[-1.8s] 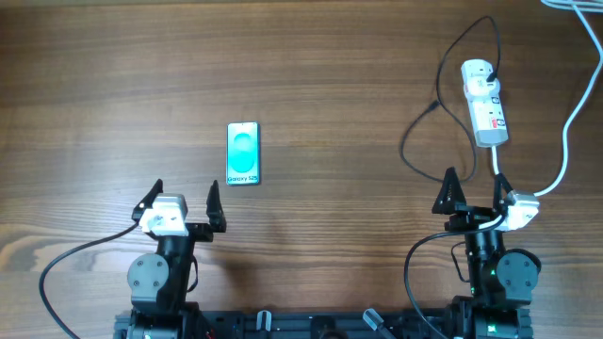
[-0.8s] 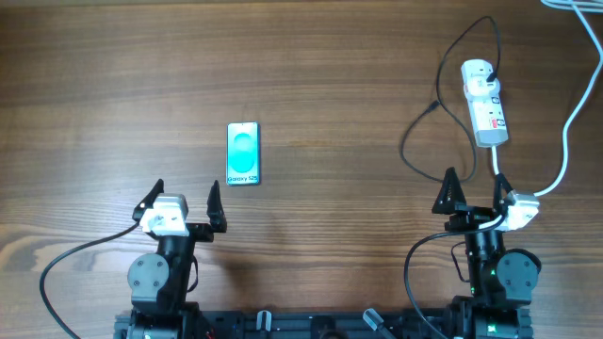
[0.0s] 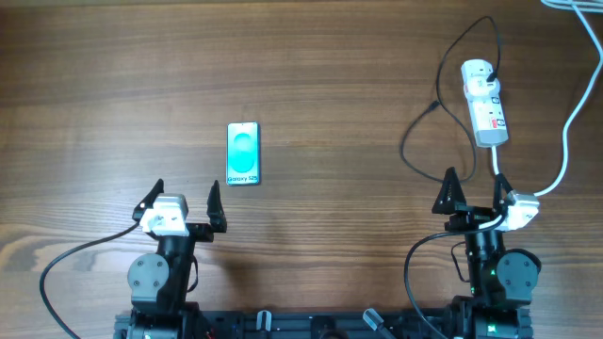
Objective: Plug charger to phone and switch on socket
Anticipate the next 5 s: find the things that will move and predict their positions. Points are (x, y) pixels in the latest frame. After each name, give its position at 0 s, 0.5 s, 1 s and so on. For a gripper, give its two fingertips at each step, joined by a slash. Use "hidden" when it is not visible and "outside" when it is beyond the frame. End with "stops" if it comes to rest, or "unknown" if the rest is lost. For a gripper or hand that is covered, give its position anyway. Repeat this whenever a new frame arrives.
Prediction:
blue-screen smartphone: (243, 153) (243, 153) (243, 153) (243, 153) (242, 153) (241, 152) (239, 151) (237, 134) (270, 142) (300, 136) (312, 129)
robot's left gripper: (164, 180)/(215, 182) (161, 171)/(215, 177) (186, 99)/(239, 105) (220, 130)/(265, 129) (221, 154)/(262, 150) (227, 159)/(252, 157) (227, 162)/(251, 160) (225, 137)/(251, 135) (256, 148)/(281, 140) (296, 145)/(314, 126) (305, 141)/(320, 118)
robot's right gripper: (451, 169)/(497, 174) (451, 169)/(497, 174) (451, 169)/(497, 174) (451, 169)/(497, 174) (451, 169)/(497, 174) (451, 169)/(497, 174) (451, 169)/(497, 174) (451, 169)/(497, 174) (451, 169)/(497, 174) (451, 169)/(496, 175) (424, 177)/(428, 185)

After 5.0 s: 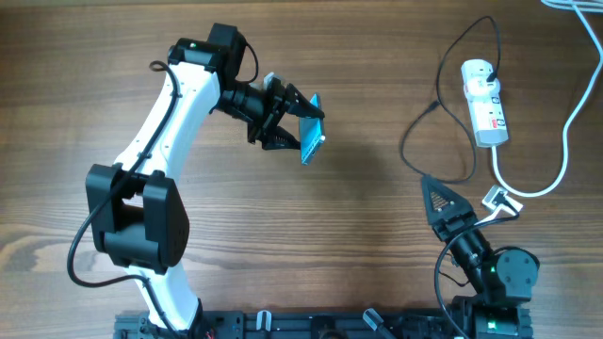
blue-screen smartphone: (312, 129) (310, 112) (308, 113) (308, 114) (310, 116) (312, 121) (311, 126) (310, 131) (303, 131) (286, 126) (273, 117)
robot's left gripper: (305, 141)/(320, 118) (304, 123)/(319, 102) (302, 124)/(318, 103) (301, 125)/(317, 104) (305, 130)/(323, 111) (306, 133)/(325, 115) (305, 133)/(324, 115) (304, 132)/(323, 114) (269, 130)/(298, 96) (210, 120)/(233, 88) (238, 114)/(265, 89)
robot's right gripper: (424, 177)/(428, 185) (412, 148)/(445, 154) (295, 139)/(336, 131) (296, 119)/(333, 122) (296, 120)/(324, 124) (303, 125)/(318, 128) (307, 128)/(313, 129) (311, 129)/(312, 129) (318, 136)/(319, 137) (288, 130)/(288, 131) (284, 117)/(284, 118)

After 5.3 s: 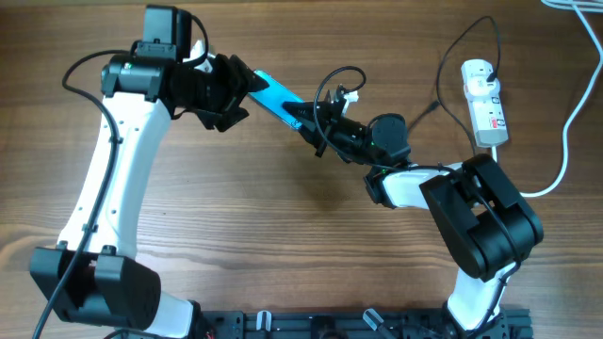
blue-screen smartphone: (278, 99) (280, 96) (281, 94) (269, 99) (252, 108) (255, 113) (265, 116) (253, 99) (235, 70) (269, 79) (266, 86)
black charger cable: (449, 106) (449, 106) (449, 106) (449, 106) (449, 106) (449, 106) (449, 106) (438, 109) (419, 114) (394, 112) (395, 116)
robot's left gripper: (249, 110)/(267, 85) (266, 100)/(274, 89) (277, 94)/(281, 88) (274, 94)/(275, 94) (231, 104)/(231, 103) (260, 110)/(260, 109) (262, 110)/(262, 110) (263, 110)/(264, 110) (234, 64)/(235, 63) (270, 73)/(271, 72) (265, 80)/(265, 80)
robot's right gripper: (284, 106)/(284, 107) (284, 104)/(284, 105) (287, 101)/(286, 102) (283, 103)/(281, 110) (319, 114)/(331, 130) (418, 92)/(439, 111) (427, 105)/(438, 115) (419, 107)/(420, 107) (349, 147)/(349, 147) (295, 152)/(295, 152) (298, 163)/(298, 163)

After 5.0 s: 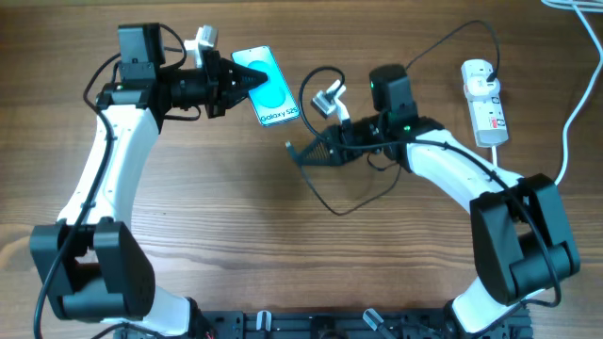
blue-screen smartphone: (266, 86) (276, 87) (276, 82) (276, 82) (276, 82) (276, 81) (276, 79) (288, 83) (291, 88) (279, 88) (269, 89)
robot's left gripper: (265, 80)/(265, 79) (277, 81)/(278, 80) (275, 76)/(275, 76) (275, 76)/(276, 76) (276, 77)/(276, 76) (276, 77)/(276, 76) (278, 73)/(278, 73) (286, 72)/(286, 72) (265, 66)/(265, 66) (269, 67)/(269, 67) (272, 86)/(272, 86)
robot's right gripper: (297, 159)/(297, 159) (294, 151)/(294, 151) (303, 137)/(303, 137) (297, 136)/(297, 136) (297, 135)/(297, 135) (295, 135)/(295, 135) (294, 132)/(294, 132) (294, 134)/(294, 134) (292, 127)/(293, 131) (271, 133)/(272, 133) (271, 147)/(272, 148)

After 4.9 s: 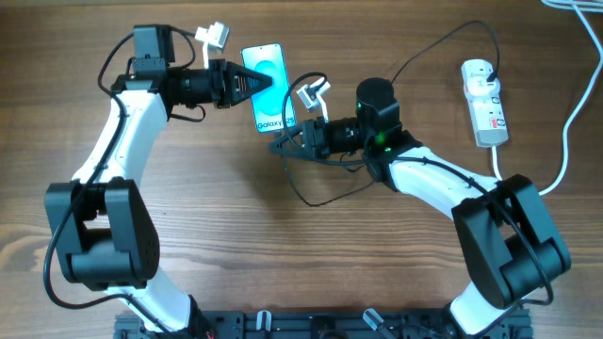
blue-screen smartphone: (269, 88) (270, 94) (271, 99) (271, 110) (284, 121) (341, 126) (343, 134) (342, 145) (344, 147) (351, 142) (351, 142)
black charger cable: (388, 113) (389, 116) (391, 117) (391, 121) (394, 125) (411, 126) (418, 132) (420, 135) stops
robot's left gripper: (272, 84)/(272, 84) (273, 90)/(273, 90) (275, 98)/(275, 98) (264, 93)/(264, 93) (280, 121)/(280, 121) (349, 120)/(349, 120) (346, 133)/(346, 133) (342, 145)/(345, 143) (339, 148)/(347, 143) (332, 144)/(344, 141) (214, 123)/(246, 117)
robot's right gripper: (271, 146)/(272, 146) (272, 151)/(272, 151) (275, 154)/(275, 154) (281, 135)/(284, 137) (381, 92)/(399, 95) (448, 114)/(481, 120) (445, 120)/(478, 126) (444, 121)/(479, 127) (437, 121)/(472, 129) (439, 122)/(477, 133) (507, 131)/(507, 132)

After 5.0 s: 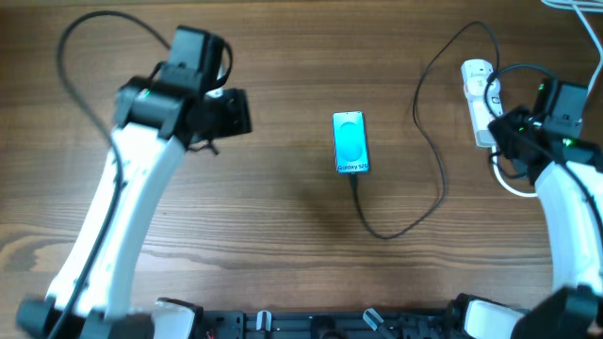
robot's left gripper: (214, 123)/(246, 117) (125, 188)/(190, 174) (112, 201)/(178, 186) (112, 201)/(178, 186) (112, 201)/(178, 186) (112, 206)/(178, 190) (111, 215)/(177, 199) stops
robot's right gripper: (507, 131)/(507, 132) (523, 99)/(523, 100) (498, 96)/(498, 96) (501, 97)/(501, 97) (501, 95)/(501, 95) (498, 97)/(499, 97) (474, 107)/(475, 107) (506, 108)/(507, 108) (521, 206)/(587, 228) (503, 158)/(563, 171) (471, 160)/(523, 169)

